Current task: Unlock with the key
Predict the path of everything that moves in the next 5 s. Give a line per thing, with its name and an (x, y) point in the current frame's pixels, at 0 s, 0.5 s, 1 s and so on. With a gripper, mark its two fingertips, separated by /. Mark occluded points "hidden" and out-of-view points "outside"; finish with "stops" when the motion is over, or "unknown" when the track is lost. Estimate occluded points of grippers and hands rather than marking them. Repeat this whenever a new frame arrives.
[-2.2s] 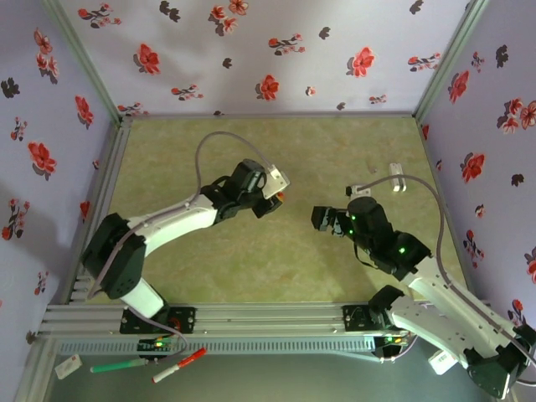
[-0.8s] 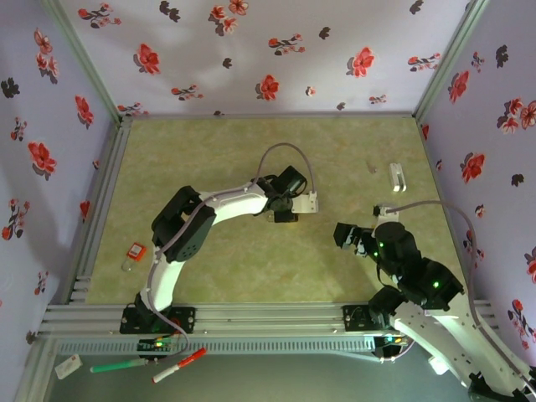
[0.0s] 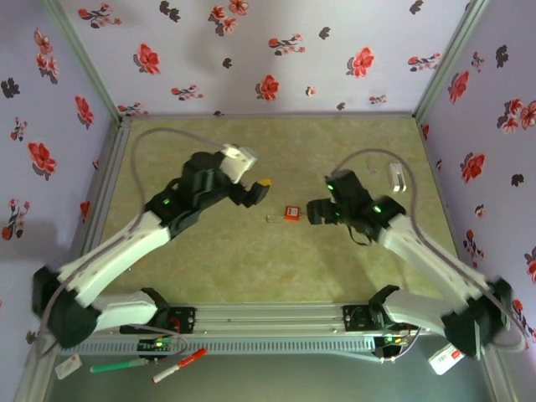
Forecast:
red padlock with silver shackle: (287, 214) (287, 214) (288, 213) (291, 210) (301, 211) stops
robot's left gripper: (243, 158)/(268, 180) (189, 178)/(221, 194) (181, 186)/(214, 200) (180, 187)/(213, 201) (179, 187)/(212, 201) (178, 187)/(211, 201) (184, 193)/(215, 206) (186, 195)/(217, 207) (187, 198)/(217, 208) stops
robot's right gripper: (315, 210)/(344, 206) (290, 221)/(309, 204) (290, 215)/(305, 201) (292, 213)/(300, 207) (298, 215)/(311, 215) (298, 190)/(325, 196) (364, 194)/(393, 209) (372, 185)/(387, 193) (371, 167)/(382, 171) (375, 167)/(384, 171) (372, 169)/(380, 173)

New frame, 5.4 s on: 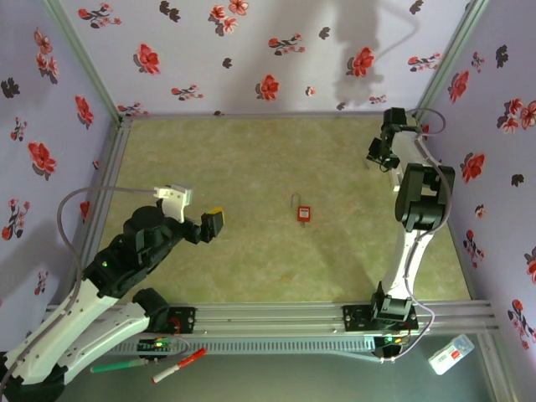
small silver key with ring: (369, 166) (368, 166) (366, 167) (361, 168) (341, 178) (293, 195) (281, 203) (280, 205) (278, 205) (271, 201) (261, 195)
robot's left gripper: (190, 198)/(220, 208) (190, 198)/(221, 209) (192, 198)/(222, 208) (192, 198)/(223, 208) (221, 189)/(248, 194) (261, 173)/(278, 176) (266, 188)/(279, 190) (274, 190)/(282, 191) (281, 193)/(281, 193) (274, 191)/(274, 191) (256, 185)/(257, 184)
robot's right gripper: (373, 160)/(383, 164) (361, 161)/(371, 165) (363, 165)/(370, 167) (368, 166)/(368, 167) (336, 166)/(336, 166) (287, 197)/(287, 196) (281, 203)/(281, 203) (280, 204)/(280, 204) (278, 205)/(279, 205) (272, 203)/(286, 199) (271, 193)/(284, 193)

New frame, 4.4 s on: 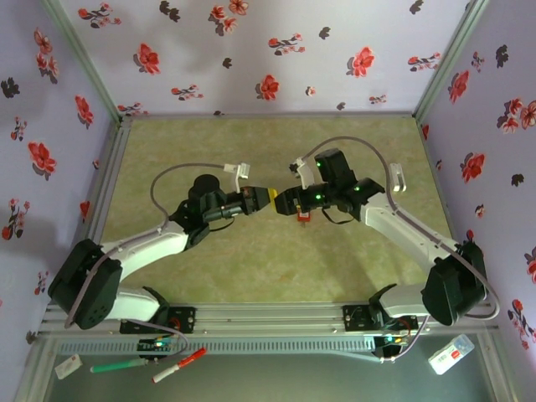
red padlock with silver shackle: hidden hidden hidden hidden (134, 255) (134, 255) (134, 255) (134, 255) (134, 255) (135, 255) (143, 248)
small silver key with ring: (273, 203) (263, 197) (257, 191) (253, 186) (250, 182) (249, 182) (257, 186) (274, 194) (291, 203) (297, 207) (299, 207)
robot's left gripper: (276, 193)/(276, 193) (259, 186)/(259, 186) (251, 174)/(251, 174) (250, 170)/(250, 170) (249, 169)/(249, 169) (247, 168)/(247, 168) (244, 171)/(245, 170) (184, 183)/(199, 169) (140, 227)/(165, 207) (128, 256)/(142, 227) (135, 259)/(144, 237)
robot's right gripper: (273, 205)/(285, 202) (272, 198)/(287, 197) (265, 173)/(272, 176) (256, 178)/(259, 180) (252, 180)/(254, 182) (252, 180)/(253, 181) (251, 183)/(252, 183) (272, 192)/(272, 192) (296, 206)/(297, 206) (303, 211)/(304, 211) (305, 212)/(306, 212)

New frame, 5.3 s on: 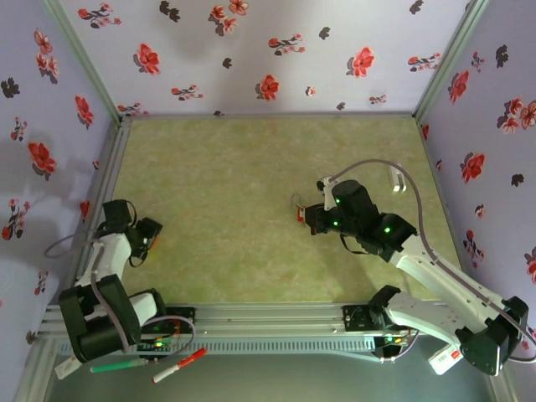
red padlock with silver shackle: (147, 245) (176, 237) (198, 230) (198, 230) (198, 230) (200, 229) (203, 228) (240, 224) (255, 235) stops
small silver key with ring: (300, 207) (300, 207) (300, 208) (300, 208) (301, 208) (302, 208) (302, 209) (294, 226) (284, 234) (277, 235) (275, 236)
robot's left gripper: (148, 247)/(157, 230) (197, 233)/(208, 221) (186, 216)/(207, 205) (191, 212)/(211, 222) (192, 224)/(209, 236) (191, 226)/(203, 235) (200, 226)/(208, 231) (243, 220)/(245, 232) (257, 227)/(256, 240) stops
robot's right gripper: (306, 212)/(307, 212) (306, 213)/(307, 213) (307, 213)/(307, 213) (307, 214)/(308, 213) (307, 214)/(308, 214) (310, 213)/(310, 212) (309, 213)/(310, 213) (298, 230)/(298, 230) (289, 236)/(289, 236) (282, 237)/(283, 237) (279, 238)/(280, 238)

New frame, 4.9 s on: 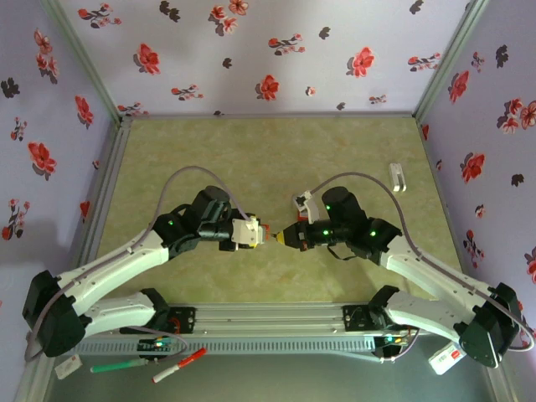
red padlock with silver shackle: (256, 234) (258, 235) (260, 236) (262, 232) (264, 220) (268, 191) (270, 173) (262, 196) (258, 225) (260, 235) (263, 235)
small silver key with ring: (275, 236) (274, 239) (273, 240) (274, 235) (276, 221) (276, 184) (275, 158) hidden (273, 231) (275, 232) (279, 234)
robot's left gripper: (258, 225)/(258, 238) (259, 231)/(258, 243) (264, 231)/(263, 243) (264, 228)/(264, 240) (263, 217)/(264, 228) (264, 192)/(271, 203) (268, 169)/(277, 174) (257, 189)/(265, 197) (256, 218)/(260, 228) (254, 234)/(257, 243) (264, 227)/(266, 237)
robot's right gripper: (279, 238)/(280, 238) (278, 242)/(279, 242) (276, 241)/(276, 241) (276, 237)/(276, 237) (276, 226)/(277, 226) (319, 183)/(328, 203) (304, 207)/(319, 213) (310, 209)/(330, 214) (313, 218)/(336, 222) (315, 220)/(338, 224) (319, 222)/(342, 225)

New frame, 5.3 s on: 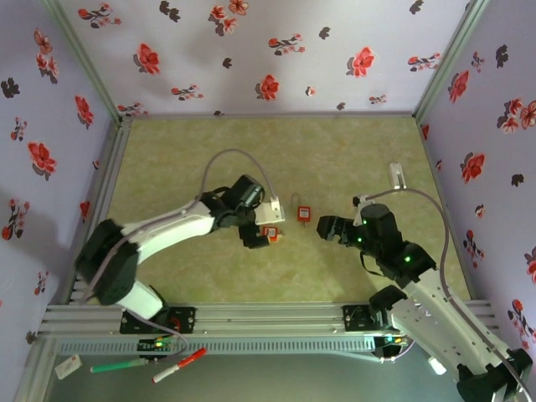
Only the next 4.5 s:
red padlock with silver shackle: (265, 235) (265, 235) (265, 236) (265, 226) (264, 215) (263, 211) stops
small silver key with ring: (281, 234) hidden (281, 234) (275, 231) (270, 228) stops
robot's left gripper: (262, 208)/(268, 238) (196, 176)/(225, 197) (167, 189)/(201, 204) (165, 190)/(199, 204) (164, 190)/(198, 204) (169, 196)/(203, 207) (152, 204)/(184, 201) (145, 203)/(175, 200) (143, 182)/(173, 179) (146, 185)/(175, 183)
robot's right gripper: (322, 221)/(347, 225) (276, 225)/(301, 213) (265, 239)/(280, 219) (268, 239)/(276, 227) (264, 224)/(273, 220) (258, 211)/(284, 210) (357, 186)/(390, 195) (368, 204)/(398, 211) (374, 173)/(402, 182) (369, 183)/(397, 191)

